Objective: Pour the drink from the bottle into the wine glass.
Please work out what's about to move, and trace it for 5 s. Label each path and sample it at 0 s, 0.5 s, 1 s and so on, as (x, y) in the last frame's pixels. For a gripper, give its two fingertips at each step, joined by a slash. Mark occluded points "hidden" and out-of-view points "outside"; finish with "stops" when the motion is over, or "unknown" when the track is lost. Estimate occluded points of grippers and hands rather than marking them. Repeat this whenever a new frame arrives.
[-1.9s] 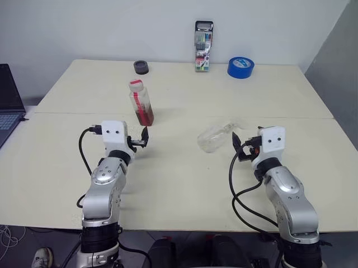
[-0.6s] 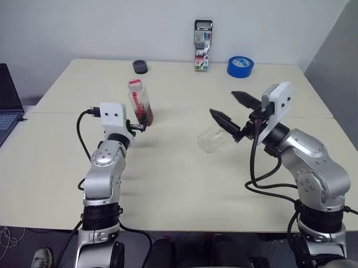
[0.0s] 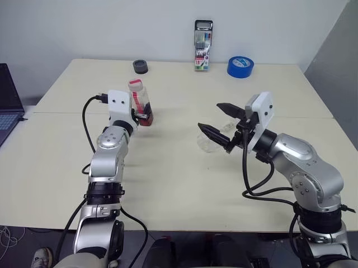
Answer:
clear bottle with red stripe: (142, 105) (142, 105) (142, 105) (142, 105) (147, 104) (172, 101) (199, 122) (199, 120) (201, 119) (200, 122) (194, 114)
white bottle cap with red stripe: (136, 85) (136, 85) (136, 85) (138, 84) (144, 83) (172, 78) (201, 95) (201, 94) (203, 93) (202, 95) (195, 86)
left gripper: (122, 100)/(149, 102) (126, 97)/(153, 99) (128, 95)/(154, 97) (131, 92)/(150, 94) (138, 90)/(154, 92) (167, 85)/(183, 92) (204, 103)/(210, 118) (204, 102)/(210, 117) (207, 101)/(213, 116) (207, 105)/(213, 120) (200, 95)/(206, 110)
right gripper: (197, 123)/(216, 104) (197, 124)/(216, 106) (199, 122)/(219, 104) (201, 120)/(221, 103) (200, 115)/(221, 98) (194, 95)/(216, 76) (185, 97)/(208, 79) (185, 92)/(208, 76) (193, 94)/(205, 84) (199, 102)/(208, 86) (207, 108)/(219, 83)

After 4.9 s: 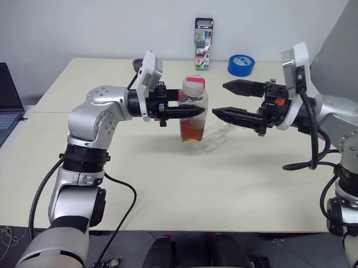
clear bottle with red stripe: (192, 113) (199, 114) (201, 118) (202, 123) (201, 125) (201, 122) (201, 121) (201, 128) (201, 133) (203, 131) (204, 127)
white bottle cap with red stripe: (194, 85) (199, 87) (202, 90) (204, 95) (204, 98) (204, 94) (204, 93) (205, 101) (205, 107) (206, 104) (207, 101)
left gripper: (200, 95)/(205, 110) (203, 96)/(210, 111) (207, 100)/(213, 115) (210, 105)/(215, 121) (210, 108)/(214, 124) (209, 105)/(214, 121) (209, 103)/(214, 119) (210, 112)/(214, 128) (210, 117)/(214, 134) (211, 114)/(216, 131) (212, 111)/(216, 127)
right gripper: (212, 111)/(222, 85) (185, 97)/(207, 75) (189, 96)/(205, 80) (195, 102)/(204, 84) (206, 114)/(216, 87) (200, 107)/(213, 84) (192, 101)/(208, 84) (199, 114)/(208, 90) (202, 113)/(213, 86) (199, 106)/(215, 81) (199, 107)/(218, 82)

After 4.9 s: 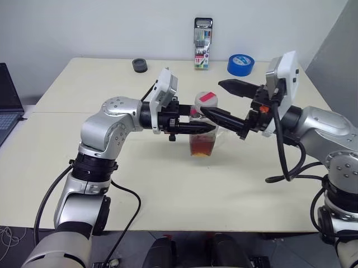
right gripper: (200, 108)/(218, 83) (196, 105)/(215, 80) (192, 102)/(212, 78) (196, 99)/(205, 85) (202, 105)/(208, 86) (211, 105)/(224, 79) (200, 103)/(217, 76) (202, 103)/(219, 77) (204, 105)/(220, 80) (195, 102)/(210, 79) (198, 96)/(206, 82)

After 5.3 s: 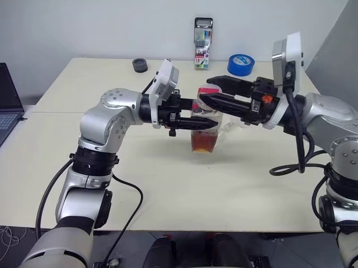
clear bottle with red stripe: (206, 123) (209, 123) (208, 124) (208, 124) (208, 123) (208, 123) (185, 86) (138, 101) (129, 110) stops
white bottle cap with red stripe: (210, 94) (213, 94) (226, 79) (251, 119) (264, 158) (266, 160) stops
left gripper: (214, 107)/(219, 123) (218, 107)/(222, 124) (216, 110)/(220, 126) (216, 110)/(220, 126) (216, 109)/(220, 126) (216, 109)/(220, 126) (180, 73)/(199, 82) (128, 89)/(146, 90) (116, 98)/(135, 99) (113, 105)/(141, 106) (120, 124)/(147, 128)
right gripper: (199, 95)/(206, 80) (202, 94)/(210, 80) (215, 78)/(225, 65) (241, 116)/(253, 110) (256, 151)/(271, 149) (254, 138)/(281, 133) (218, 113)/(235, 90) (208, 113)/(223, 89) (205, 115)/(220, 92) (207, 118)/(222, 95) (218, 132)/(231, 110)

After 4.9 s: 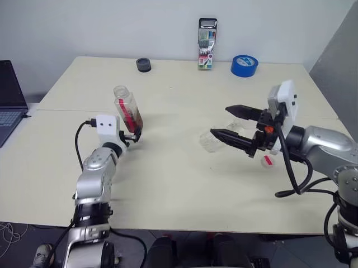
clear wine glass: (222, 134) (219, 134) (218, 133) (218, 133) (216, 132) (198, 96) (187, 99) (178, 112) (180, 115) stops
left gripper: (111, 123)/(139, 125) (159, 125)/(176, 142) (173, 129)/(187, 148) (175, 129)/(189, 149) (174, 132)/(188, 151) (143, 148)/(164, 159) (134, 154)/(158, 163) (135, 152)/(159, 161) (138, 150)/(160, 159) (120, 142)/(144, 149) (109, 130)/(133, 135)
right gripper: (210, 130)/(225, 108) (246, 138)/(257, 115) (237, 132)/(240, 111) (226, 130)/(224, 110) (225, 126)/(223, 116) (197, 108)/(201, 105) (182, 112)/(189, 111) (173, 125)/(181, 123) (169, 132)/(185, 122) (200, 146)/(215, 131) (202, 155)/(213, 131)

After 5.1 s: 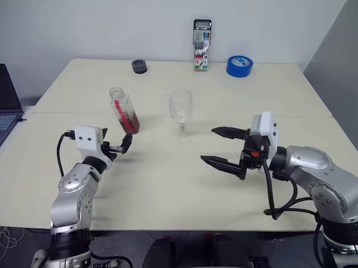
clear bottle with red stripe: (125, 111) (125, 111) (125, 111) (127, 109) (140, 99) (151, 80) (157, 76) (158, 77) (158, 75) stops
left gripper: (107, 128)/(131, 132) (110, 124)/(136, 127) (114, 121)/(141, 123) (119, 117)/(144, 119) (131, 105)/(148, 110) (142, 81)/(156, 90) (146, 72)/(154, 84) (143, 67)/(146, 80) (144, 61)/(142, 76) (147, 58)/(142, 72) (148, 57)/(142, 70)
right gripper: (200, 156)/(211, 130) (201, 154)/(213, 128) (202, 151)/(215, 125) (204, 147)/(217, 122) (206, 135)/(224, 111) (203, 122)/(224, 101) (203, 118)/(225, 99) (205, 118)/(227, 99) stops

